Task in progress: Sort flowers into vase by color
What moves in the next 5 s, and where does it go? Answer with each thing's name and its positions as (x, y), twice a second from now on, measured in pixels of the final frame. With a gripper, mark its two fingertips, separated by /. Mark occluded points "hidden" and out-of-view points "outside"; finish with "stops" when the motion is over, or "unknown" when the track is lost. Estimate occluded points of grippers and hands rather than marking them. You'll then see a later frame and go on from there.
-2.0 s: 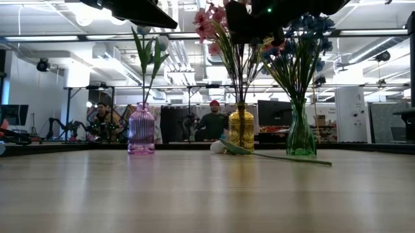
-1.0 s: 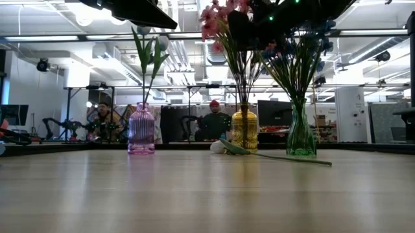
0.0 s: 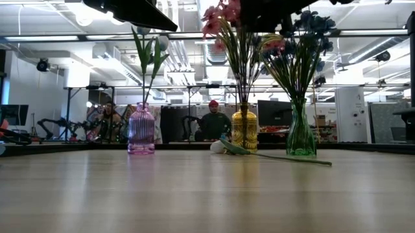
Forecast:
robot's left gripper: (175, 29)/(170, 27) (175, 29)/(170, 26) (175, 29)/(170, 26) (175, 29)/(170, 26) (174, 30)/(170, 28) (174, 30)/(170, 28) (173, 33)/(169, 29) (155, 57)/(152, 52) (146, 42)/(141, 31) (153, 54)/(146, 41) (153, 63)/(147, 52)
robot's right gripper: (235, 23)/(245, 28) (235, 14)/(244, 21) (234, 15)/(244, 22) (235, 16)/(250, 23) (240, 8)/(254, 16) outside/(260, 6) outside outside outside (281, 44)/(289, 59) (254, 123)/(272, 121)

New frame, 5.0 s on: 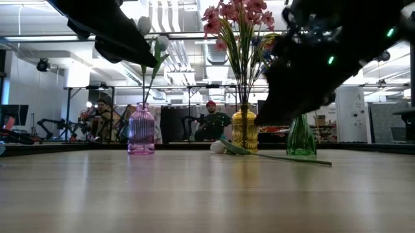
white tulip: (254, 153) (254, 153) (254, 153) (248, 154) (247, 155) (253, 159) (254, 160) (254, 160) (250, 142) (250, 40) (275, 31)
robot's left gripper: (153, 63)/(147, 52) (153, 64)/(146, 53) (145, 74)/(137, 65) (143, 76)/(136, 67) (143, 76)/(136, 67) (145, 75)/(139, 67) (148, 67)/(142, 57) (155, 57)/(149, 46) (161, 31)/(157, 18) outside outside
robot's right gripper: (254, 123)/(272, 121) (249, 150)/(268, 144) (255, 157)/(268, 154) (260, 160)/(262, 160) (276, 157)/(276, 157) (286, 132)/(288, 137) (229, 139)/(235, 140) (229, 158)/(233, 157) (228, 133)/(228, 134) (238, 31)/(238, 32) outside

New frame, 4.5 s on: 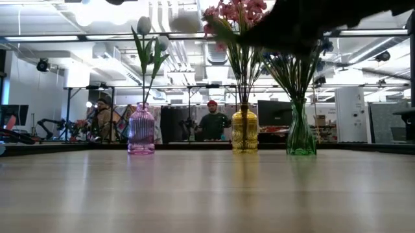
white tulip: (250, 40) (275, 31) (300, 23) (310, 19) (310, 20) (308, 21) (303, 21) hidden hidden hidden (138, 3)
robot's left gripper: outside outside outside outside outside outside outside outside (163, 0)/(163, 0) outside outside
robot's right gripper: (238, 31)/(238, 32) outside outside outside outside outside outside outside outside outside outside

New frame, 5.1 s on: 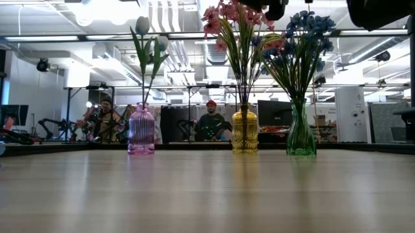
white tulip: (138, 3) (132, 19) (126, 34) (129, 39) (134, 42) (136, 49) (138, 58) (137, 68) (134, 79) stops
robot's left gripper: outside outside (116, 2)/(116, 2) (134, 29)/(134, 29) (135, 48)/(135, 48) (141, 56)/(141, 56) (141, 58)/(141, 58) (134, 65)/(139, 61) (110, 63)/(116, 58) (94, 59)/(100, 50) (91, 48)/(95, 34)
robot's right gripper: outside outside outside outside outside outside outside outside (215, 4)/(225, 15) (260, 53)/(265, 62) (279, 61)/(280, 72)

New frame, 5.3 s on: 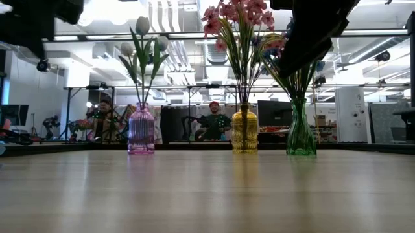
blue flower sprig: hidden hidden hidden hidden hidden (66, 8) hidden (182, 12) (204, 16) (216, 18) (234, 18)
robot's left gripper: (45, 56)/(53, 41) outside outside outside outside outside outside outside outside outside outside
robot's right gripper: (279, 62)/(279, 72) (280, 62)/(279, 71) (289, 56)/(285, 66) (303, 47)/(295, 60) (310, 47)/(300, 59) (359, 8)/(332, 29) outside outside outside outside outside

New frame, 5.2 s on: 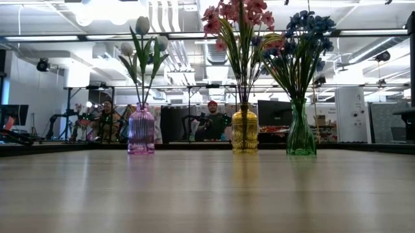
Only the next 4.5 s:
blue flower sprig: (241, 18) (289, 13) (288, 17) (290, 29) (292, 36) (292, 39) (292, 43) (292, 46) (293, 47) (294, 49)
robot's left gripper: outside outside outside (139, 32)/(143, 23) (136, 34)/(136, 30) (135, 34)/(134, 33) (135, 34)/(135, 32) (133, 36)/(133, 35) stops
robot's right gripper: outside outside outside (281, 3)/(281, 3) (285, 21)/(286, 22) (285, 24)/(286, 24) (283, 26)/(283, 26) (282, 30)/(283, 30) stops

